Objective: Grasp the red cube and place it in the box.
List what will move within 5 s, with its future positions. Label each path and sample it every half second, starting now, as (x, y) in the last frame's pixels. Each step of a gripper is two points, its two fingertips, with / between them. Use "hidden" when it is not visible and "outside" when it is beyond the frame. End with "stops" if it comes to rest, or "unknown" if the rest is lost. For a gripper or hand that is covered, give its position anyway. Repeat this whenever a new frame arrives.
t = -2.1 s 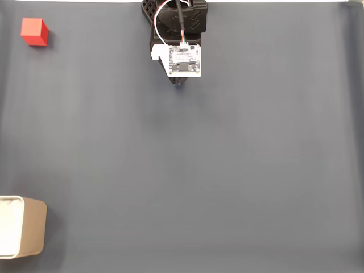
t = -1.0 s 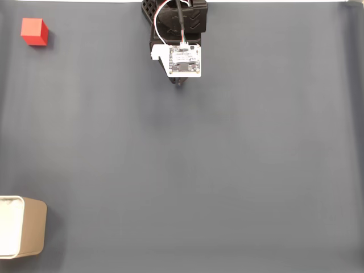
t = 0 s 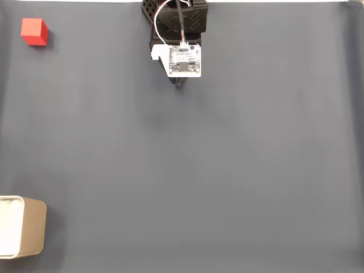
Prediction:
black robot gripper: (174, 84)/(180, 85) (174, 87)/(179, 89) (172, 102)/(178, 104) (160, 100)/(167, 102) (120, 79)/(125, 82) (80, 58)/(83, 62) (46, 36)/(48, 41) (41, 13)/(41, 18) (43, 3)/(39, 18) (39, 1)/(29, 27) (39, 4)/(26, 34)

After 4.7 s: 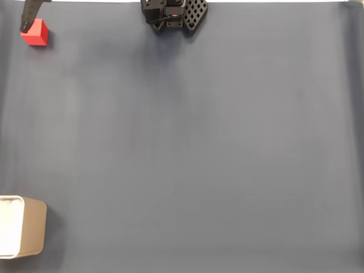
black robot gripper: (37, 1)/(23, 32) (40, 6)/(28, 36) (43, 10)/(33, 39) (45, 15)/(38, 43) (45, 20)/(38, 50) (44, 24)/(38, 56) (41, 26)/(33, 59) (38, 27)/(31, 61) (38, 27)/(29, 56) (38, 27)/(30, 47) (32, 30)/(28, 49)

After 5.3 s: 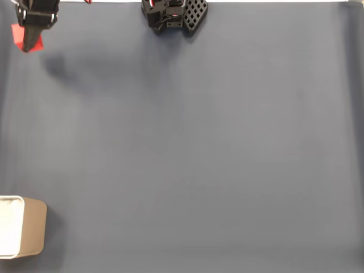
red cube: (27, 38) (7, 55) (4, 94) (1, 134) (1, 159) hidden hidden hidden hidden (5, 226) (8, 225)
black robot gripper: (27, 32)/(26, 52) (6, 50)/(4, 71) (3, 91)/(2, 111) (0, 132)/(0, 151) (0, 168)/(0, 187) (0, 194)/(0, 213) (0, 208)/(0, 226) (0, 219)/(0, 236) (0, 220)/(0, 238) (0, 220)/(10, 249) (0, 220)/(23, 258)

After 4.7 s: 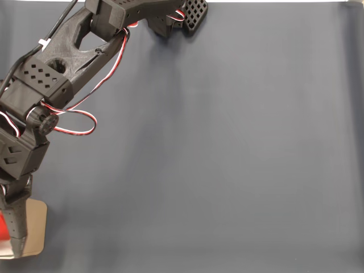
black robot gripper: (0, 220)/(17, 257) (0, 220)/(26, 258) (0, 220)/(26, 258) (0, 220)/(10, 254) (0, 218)/(0, 225) (67, 217)/(73, 223) (144, 198)/(152, 201) (177, 163)/(185, 164) (176, 132)/(183, 133) (174, 120)/(181, 120) (174, 104)/(181, 105)

